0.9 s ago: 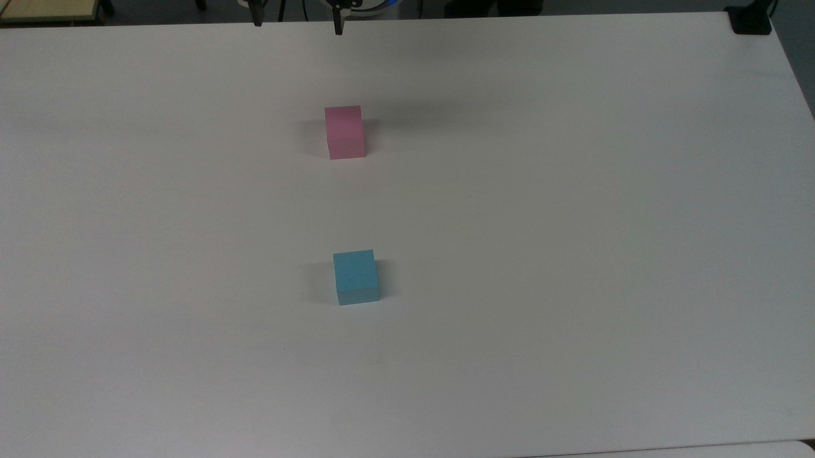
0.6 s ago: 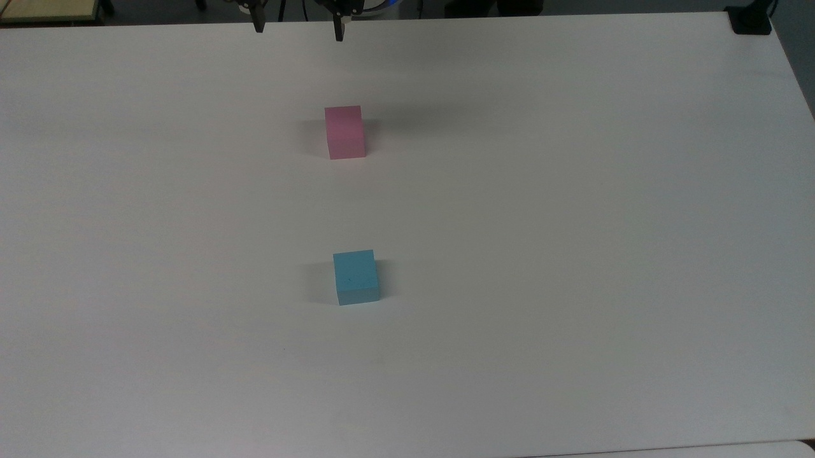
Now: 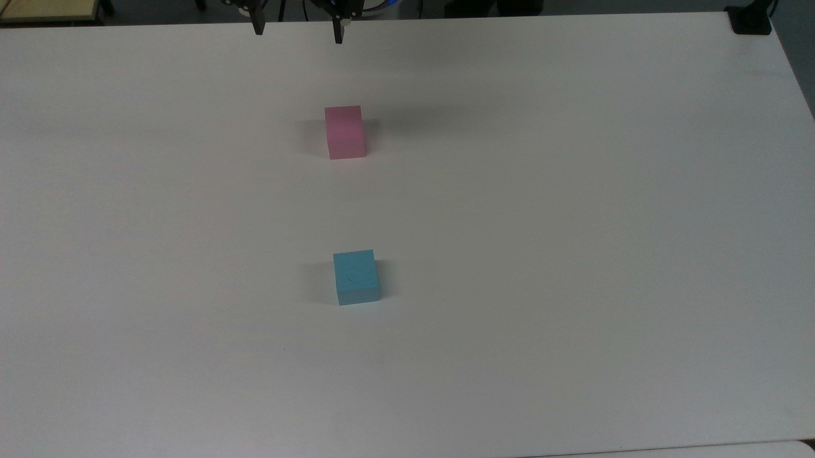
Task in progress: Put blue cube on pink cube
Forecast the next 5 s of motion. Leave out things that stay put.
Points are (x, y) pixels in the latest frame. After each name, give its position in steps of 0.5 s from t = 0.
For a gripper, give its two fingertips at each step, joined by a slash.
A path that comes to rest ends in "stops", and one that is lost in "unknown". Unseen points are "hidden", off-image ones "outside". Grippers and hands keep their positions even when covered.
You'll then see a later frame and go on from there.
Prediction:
gripper: (266, 35)/(336, 43) (266, 35)/(336, 43) (266, 35)/(335, 43) (265, 35)/(334, 43) (262, 35)/(331, 42) (262, 35)/(332, 42) (267, 36)/(337, 43) (290, 100)/(358, 104) (284, 168)/(352, 172) (312, 238)/(375, 241) (328, 276)/(387, 277)

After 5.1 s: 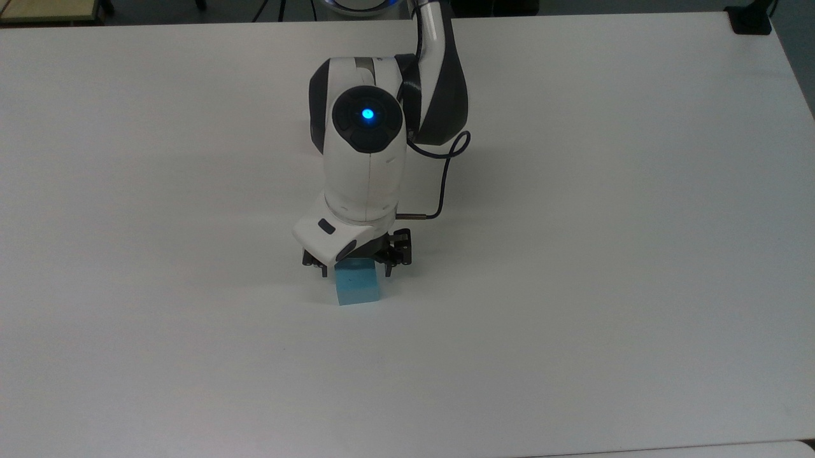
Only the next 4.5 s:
blue cube: (357, 277) (358, 277) (335, 242) (322, 165) (350, 92) (354, 84) (350, 103) (346, 112) stops
gripper: (330, 278)/(388, 279) (341, 284)/(378, 285) (313, 247)/(356, 250) (298, 161)/(341, 164) (336, 95)/(374, 96) (344, 93)/(379, 93) (342, 114)/(376, 114) (330, 120)/(374, 121) (312, 114)/(367, 117) (280, 29)/(349, 34)

